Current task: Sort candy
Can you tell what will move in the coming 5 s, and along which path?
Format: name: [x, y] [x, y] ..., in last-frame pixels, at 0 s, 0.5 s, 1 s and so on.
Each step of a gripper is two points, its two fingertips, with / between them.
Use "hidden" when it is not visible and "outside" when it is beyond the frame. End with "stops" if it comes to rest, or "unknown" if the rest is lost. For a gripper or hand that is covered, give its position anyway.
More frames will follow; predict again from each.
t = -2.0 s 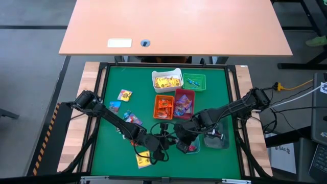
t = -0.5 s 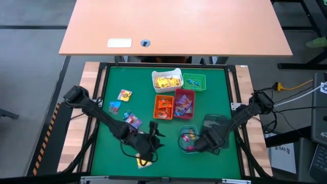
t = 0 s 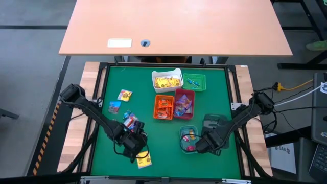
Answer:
orange and white candy bar: hidden hidden hidden [144, 143] [159, 131] [164, 114] [166, 112] stops
robot's left gripper: [144, 136]/[142, 143] [144, 139]/[141, 145] [141, 138]/[140, 142] [143, 140]/[143, 141] [160, 128]/[160, 129] [165, 109]/[165, 110] [164, 122]/[163, 128] [149, 155]/[146, 161] [141, 164]/[138, 169] [142, 162]/[140, 167] [142, 162]/[142, 163]
robot's right gripper: [220, 140]/[222, 135] [220, 141]/[222, 135] [218, 144]/[220, 138] [196, 149]/[197, 142] [179, 158]/[178, 151] stops

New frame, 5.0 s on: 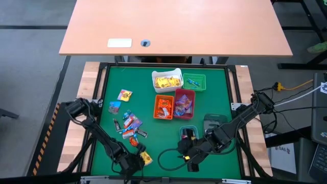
large yellow candy packet: [144, 159] [152, 143] [163, 103] [161, 79] [162, 76] [162, 82] stops
yellow and purple candy packet: [125, 95] [125, 95] hidden [125, 95] [125, 95] [125, 95] [125, 95] [125, 95] [125, 95] hidden [155, 80]
robot's left gripper: [142, 162]/[142, 163] [151, 149]/[151, 149] [164, 110]/[164, 110] [162, 83]/[162, 83] [165, 77]/[165, 78] [156, 73]/[158, 76] [130, 89]/[131, 92] [126, 96]/[128, 99] [127, 98]/[129, 100] [136, 96]/[136, 96] [155, 84]/[155, 84]
robot's right gripper: [178, 157]/[177, 150] [185, 142]/[184, 136] [192, 128]/[191, 121] [186, 120]/[186, 114] [181, 113]/[182, 107] stops

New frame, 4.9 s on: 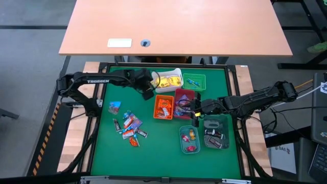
yellow and purple candy packet: [154, 81] [160, 76] [165, 80] stops
blue lollipop: [122, 131] [122, 131] [122, 131] [122, 131] [122, 131] [122, 131] [122, 131] [122, 128] [143, 119] [163, 110] [167, 107]
robot's left gripper: [150, 87]/[150, 87] [163, 79]/[163, 79] [164, 78]/[165, 82] [151, 97]/[152, 101] [135, 118]/[136, 123] [128, 123]/[129, 128] [131, 123]/[132, 126] [132, 125]/[132, 125] [145, 118]/[145, 118] [166, 104]/[166, 104] [170, 100]/[170, 100]
robot's right gripper: [181, 113]/[182, 107] [181, 113]/[182, 107] [181, 113]/[182, 107] [182, 113]/[182, 107] [181, 113]/[182, 107] [181, 113]/[182, 107] [181, 113]/[182, 107] [181, 113]/[182, 107] [181, 112]/[182, 107] [177, 109]/[177, 103] [172, 107]/[173, 101]

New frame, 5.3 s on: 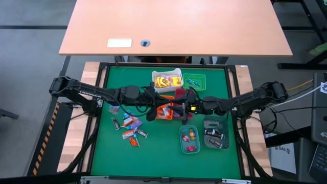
robot's left gripper: [170, 101]/[170, 101] [170, 101]/[170, 101] [170, 101]/[170, 101] [170, 99]/[170, 103] [170, 93]/[170, 97] [168, 95]/[169, 100] [155, 114]/[155, 118] [149, 127]/[148, 131] [143, 132]/[142, 136] [142, 131]/[141, 135] [143, 132]/[142, 133]
robot's right gripper: [168, 106]/[169, 101] [166, 104]/[166, 102] [166, 103]/[166, 103] [166, 100]/[166, 100] [177, 86]/[177, 86] [192, 79]/[193, 79] [192, 80]/[195, 77] [191, 82]/[195, 77] [190, 83]/[195, 78] [190, 83]/[194, 79] [184, 87]/[187, 82]

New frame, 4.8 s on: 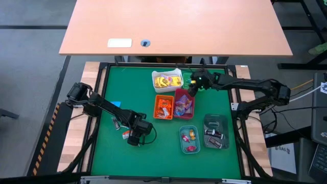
dark brown chocolate bar: hidden hidden [173, 117] [178, 112] [180, 110] [185, 110] [194, 114] [210, 127] [210, 131] stops
robot's left gripper: [142, 131]/[141, 134] [152, 128]/[151, 129] [168, 119]/[168, 120] [175, 114]/[175, 115] [176, 112]/[176, 113] [176, 112]/[176, 114] [176, 110]/[177, 115] [174, 110]/[175, 116] [152, 124]/[151, 129] [137, 140]/[135, 145] [135, 143]/[133, 148]
robot's right gripper: [188, 85]/[192, 80] [178, 99]/[179, 93] [177, 116]/[177, 109] [176, 116]/[176, 109] [176, 117]/[176, 111] [176, 114]/[176, 114] [190, 121]/[190, 120] [214, 125]/[214, 124] [215, 125]/[216, 122] [214, 126]/[216, 120] [213, 124]/[215, 118]

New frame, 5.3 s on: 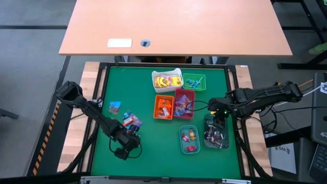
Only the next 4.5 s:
robot's left gripper: [136, 144]/[133, 148] [137, 141]/[135, 145] [139, 148]/[139, 148] [161, 125]/[160, 126] [168, 106]/[168, 109] [167, 113]/[166, 118] [148, 134]/[146, 138] [140, 141]/[137, 145] [140, 140]/[137, 143] [139, 141]/[139, 141]
robot's right gripper: [213, 124]/[215, 118] [213, 124]/[215, 118] [211, 125]/[212, 118] [202, 125]/[203, 119] stops

